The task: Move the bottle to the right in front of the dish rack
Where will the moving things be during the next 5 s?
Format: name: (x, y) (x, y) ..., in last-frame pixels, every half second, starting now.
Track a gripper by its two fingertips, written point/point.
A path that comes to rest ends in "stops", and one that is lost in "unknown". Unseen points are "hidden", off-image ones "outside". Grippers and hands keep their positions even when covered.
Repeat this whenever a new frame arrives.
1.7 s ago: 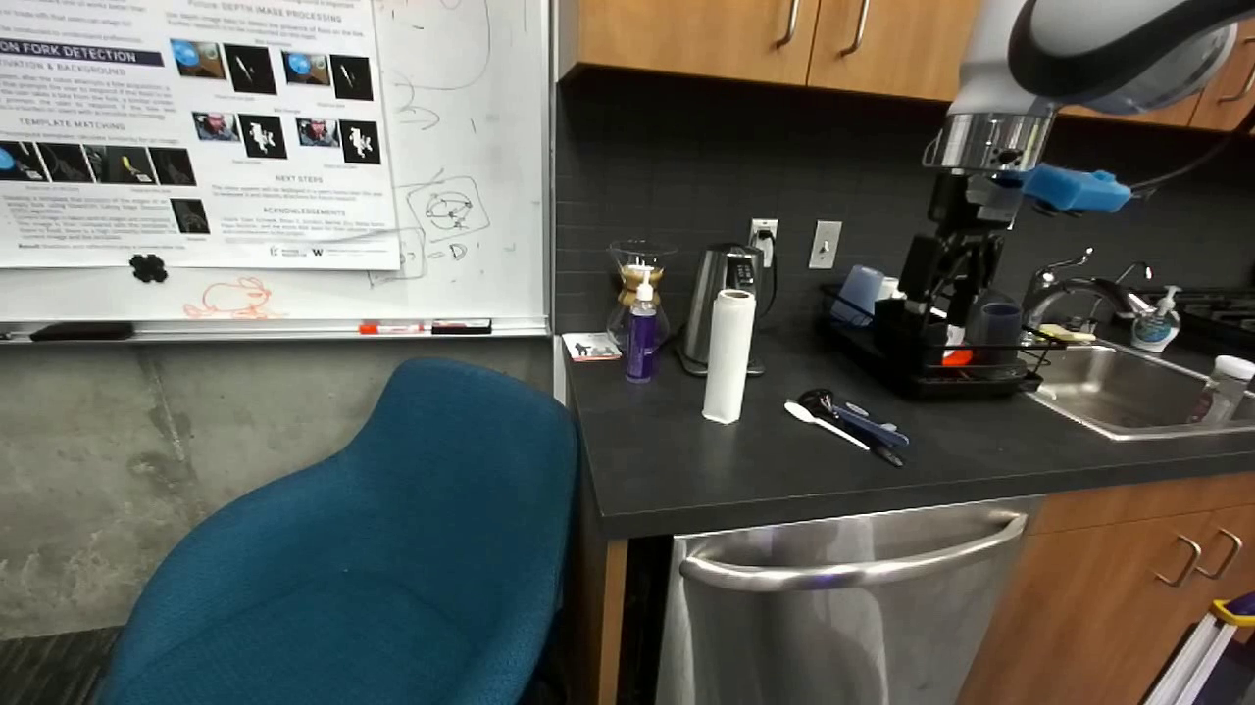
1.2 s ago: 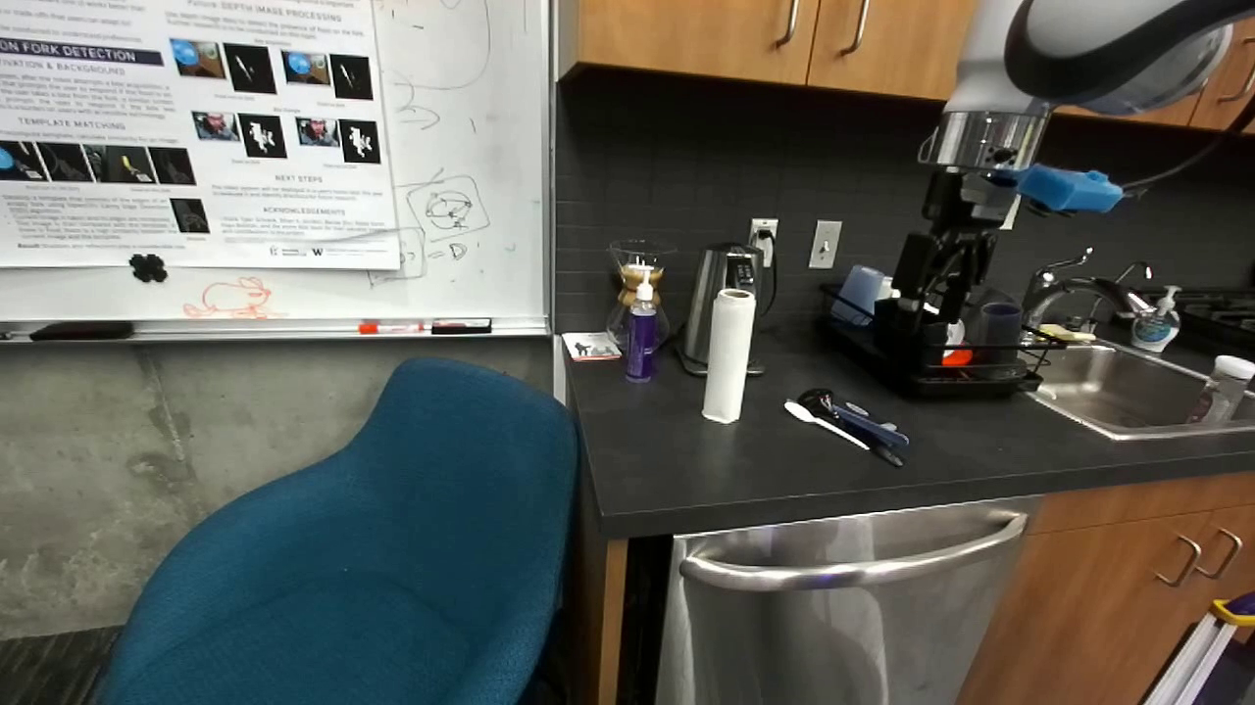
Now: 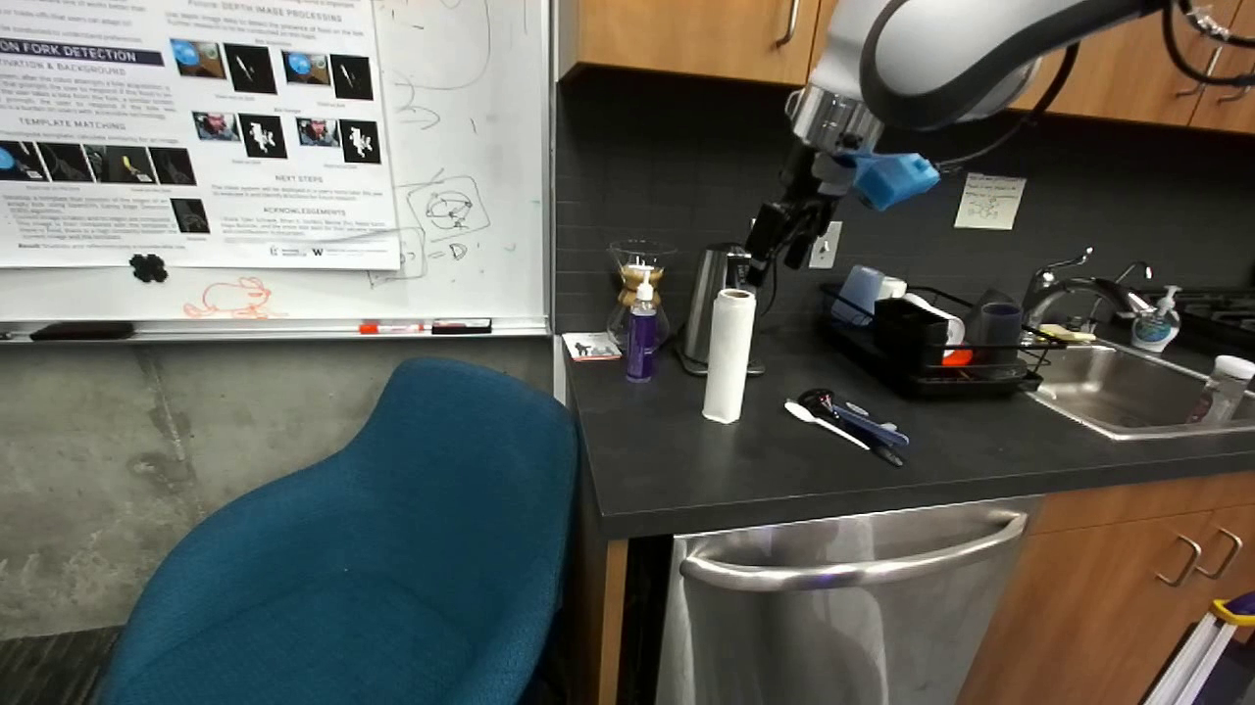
gripper: (787, 270)/(753, 286) (736, 254)/(702, 270) (711, 255)/(677, 271) (693, 273)/(658, 288) (682, 277)/(647, 290) (668, 281)/(632, 293) (656, 289)/(622, 302) (648, 295)/(633, 300) stops

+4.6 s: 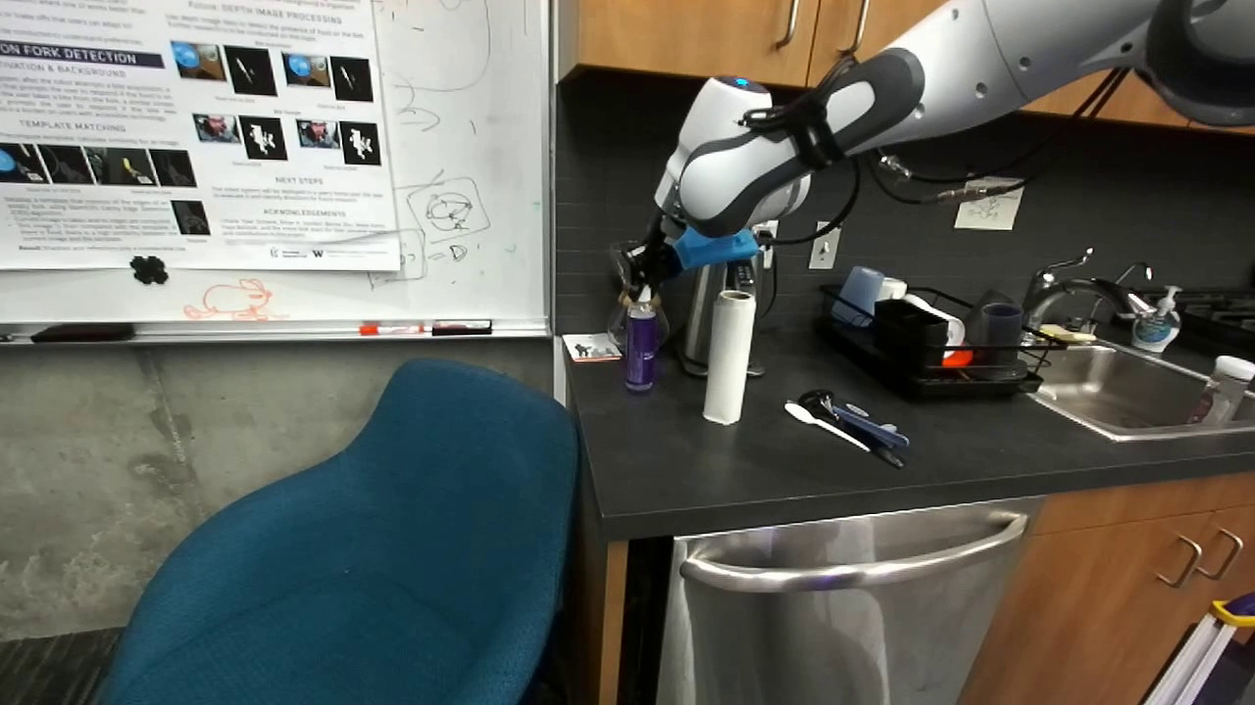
purple pump bottle: (641, 339) (646, 344) (661, 362) (699, 388) (769, 390) (834, 377) (899, 365) (962, 356) (1016, 365) (1074, 360) (1117, 343)
gripper: (645, 296)/(632, 298) (651, 295)/(637, 298) (665, 308)/(652, 311) (702, 330)/(690, 335) (771, 329)/(760, 334) (855, 314)/(845, 318) (928, 298)/(918, 301) (969, 300)/(958, 302) (1028, 311)/(1014, 312) (1100, 307)/(1084, 306) (1144, 291)/(1128, 290)

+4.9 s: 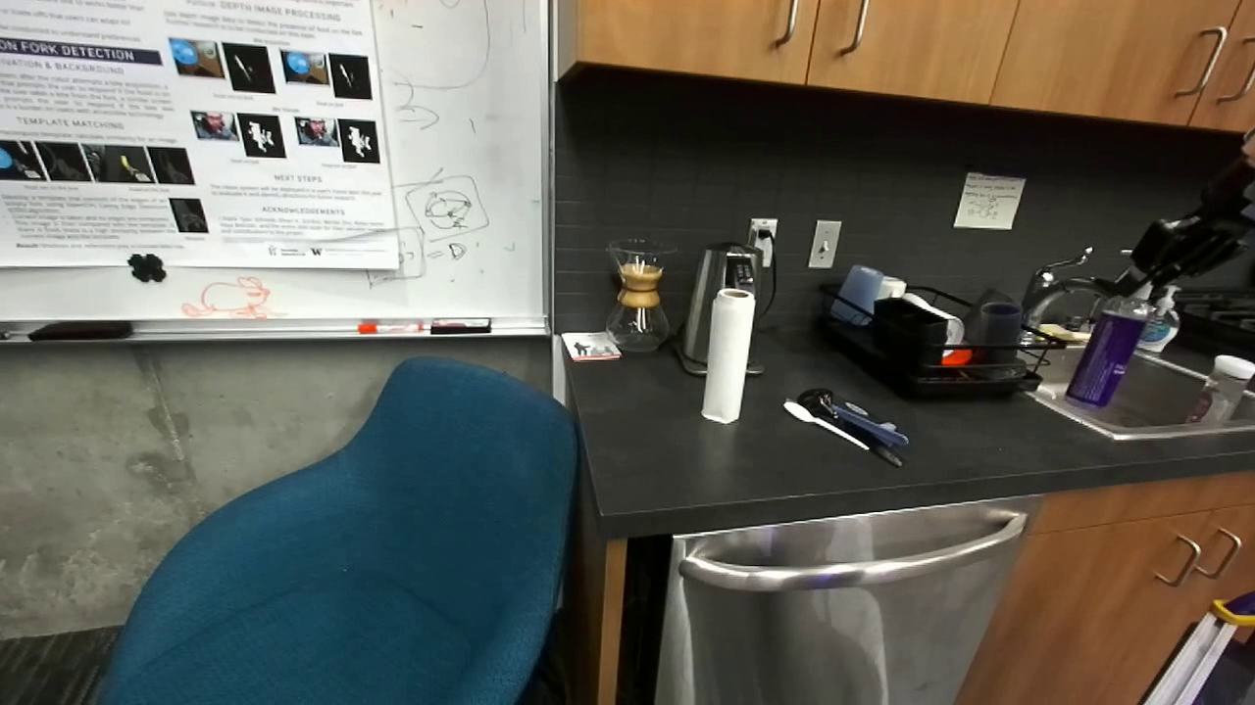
purple pump bottle: (1110, 347) (1136, 334) (1121, 335) (1104, 337) (1086, 339) (1078, 349) (1080, 361) (1077, 370) stops
gripper: (1136, 296)/(1120, 294) (1162, 283)/(1145, 281) (1166, 278)/(1148, 278) (1129, 283)/(1111, 283) (1108, 294)/(1091, 294) (1101, 307)/(1082, 306) (1102, 320)/(1083, 319) (1099, 328)/(1080, 328) (1096, 333)/(1077, 333) (1097, 337)/(1078, 336) (1110, 333)/(1070, 332)

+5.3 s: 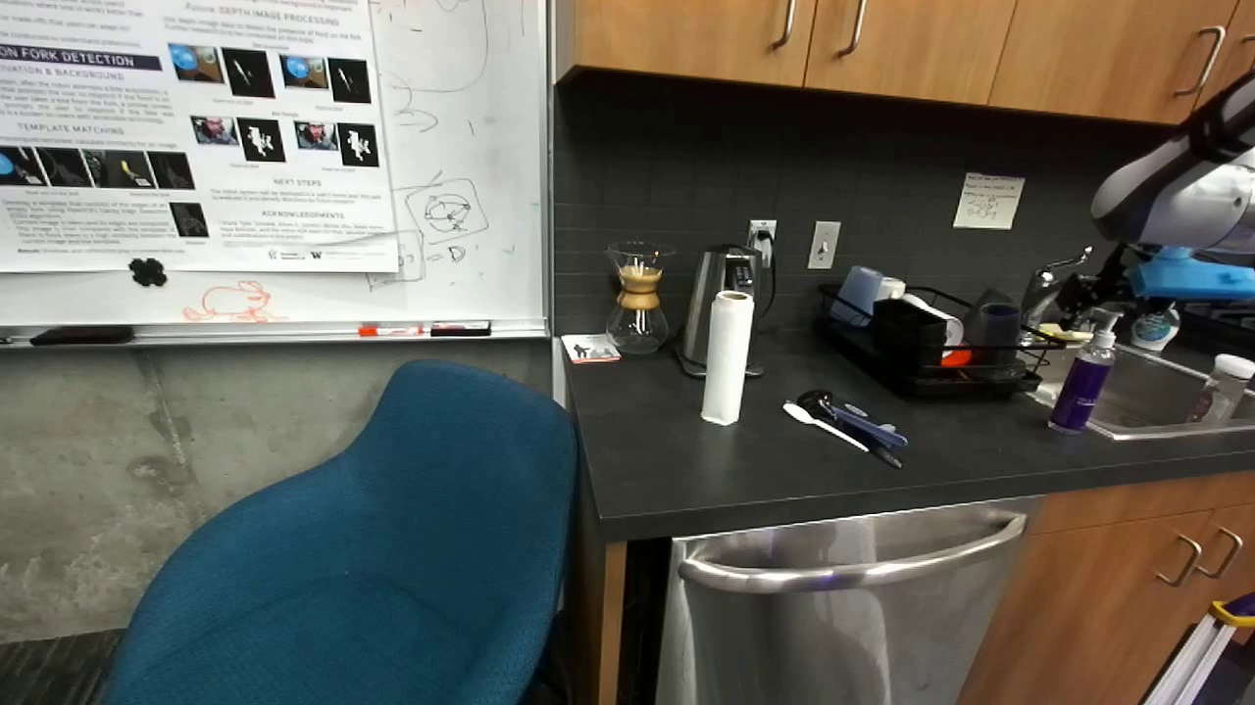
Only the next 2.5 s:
gripper: (1120, 329)/(1067, 327) (1145, 314)/(1084, 313) (1146, 281)/(1085, 279) (1127, 262)/(1069, 260) (1082, 257)/(1029, 256) (1034, 254)/(985, 256)

